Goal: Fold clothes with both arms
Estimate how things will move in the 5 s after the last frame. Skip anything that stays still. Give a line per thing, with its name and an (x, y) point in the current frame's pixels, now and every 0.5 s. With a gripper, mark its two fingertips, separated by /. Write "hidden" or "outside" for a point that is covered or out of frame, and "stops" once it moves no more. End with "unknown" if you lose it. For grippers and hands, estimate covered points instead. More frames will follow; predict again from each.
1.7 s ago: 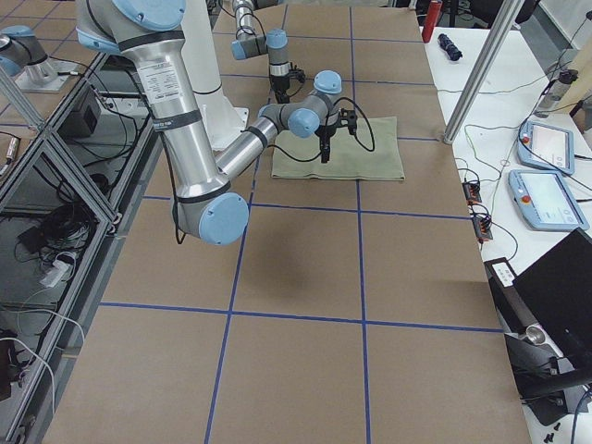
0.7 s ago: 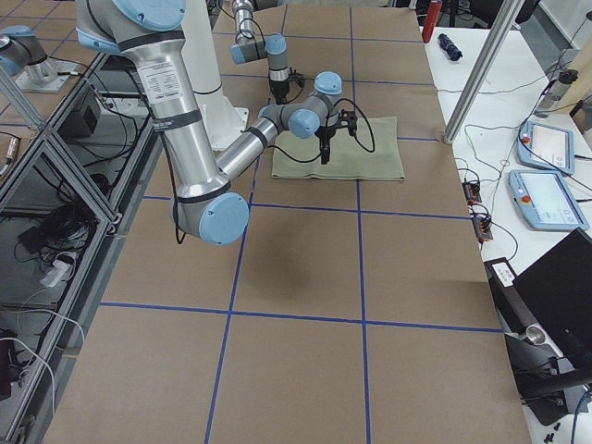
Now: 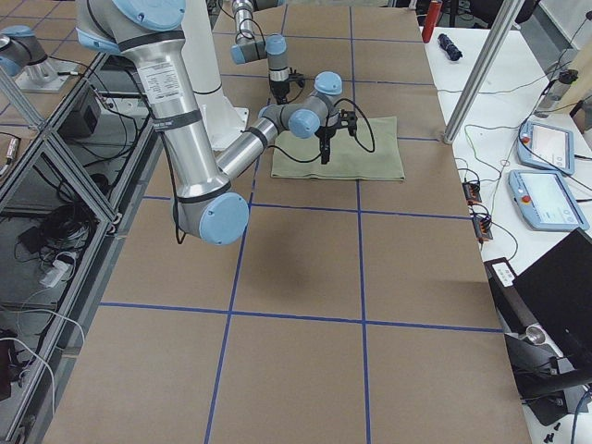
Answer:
robot's left gripper: (283, 119)/(284, 123) (282, 120)/(282, 121) (281, 118)/(281, 119) (281, 119)/(281, 119) (281, 119)/(281, 119) (281, 119)/(281, 119) (280, 119)/(280, 120) (280, 119)/(280, 120) (280, 119)/(280, 120) (279, 119)/(280, 120) (275, 111)/(276, 112)
robot's right gripper: (322, 144)/(324, 163) (320, 143)/(321, 162) (305, 140)/(302, 157) (289, 138)/(282, 153) (284, 140)/(272, 154) (283, 150)/(271, 162) (282, 154)/(269, 167) (280, 157)/(271, 166) (279, 156)/(272, 163) (281, 151)/(280, 152) (279, 146)/(278, 147)

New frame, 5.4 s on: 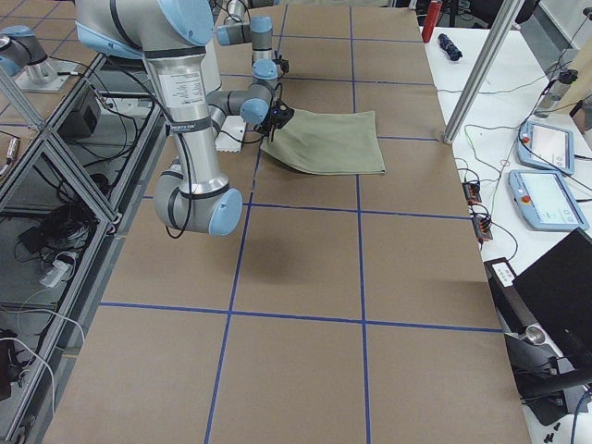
olive green shirt: (322, 142) (319, 141) (323, 141) (329, 142) (335, 143) (340, 143) stops
robot's left gripper: (265, 109)/(266, 110) (263, 101)/(263, 101) (286, 97)/(287, 98) (321, 101)/(322, 102) (340, 104)/(341, 104) (354, 99)/(360, 104) (365, 80)/(373, 87) (370, 54)/(372, 62) (370, 44)/(371, 53) stops
robot's right gripper: (268, 134)/(267, 136) (267, 129)/(266, 130) (290, 127)/(289, 128) (316, 131)/(315, 132) (341, 136)/(340, 137) (360, 141)/(354, 147) (364, 132)/(352, 147) (337, 122)/(331, 138) (325, 127)/(325, 141) (338, 132)/(339, 145) (356, 139)/(357, 153)

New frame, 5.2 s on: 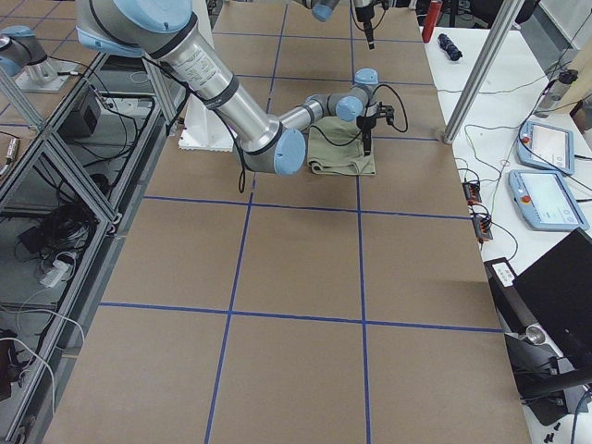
robot's left gripper: (369, 42)/(370, 50) (369, 42)/(370, 50) (369, 38)/(370, 46) (362, 12)/(358, 22) outside/(345, 9) outside/(340, 9) outside/(330, 6) outside stops
robot's right gripper: (364, 141)/(365, 155) (376, 140)/(378, 155) (391, 147)/(394, 163) (390, 190)/(397, 212) (367, 246)/(378, 272) (362, 269)/(372, 297) (352, 276)/(354, 308) (336, 286)/(334, 320) (317, 289)/(312, 324) (325, 288)/(319, 321) (326, 285)/(319, 317)

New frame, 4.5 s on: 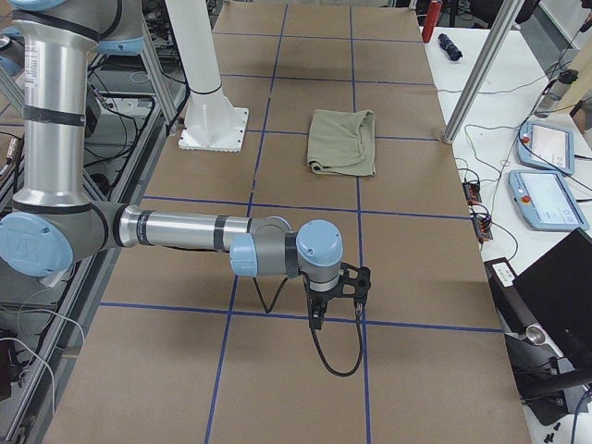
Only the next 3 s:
robot's right gripper: (326, 288)/(319, 321) (326, 284)/(319, 317) (325, 283)/(318, 315) (323, 282)/(317, 314) (316, 282)/(315, 314) (311, 284)/(310, 317) (310, 285)/(309, 317)

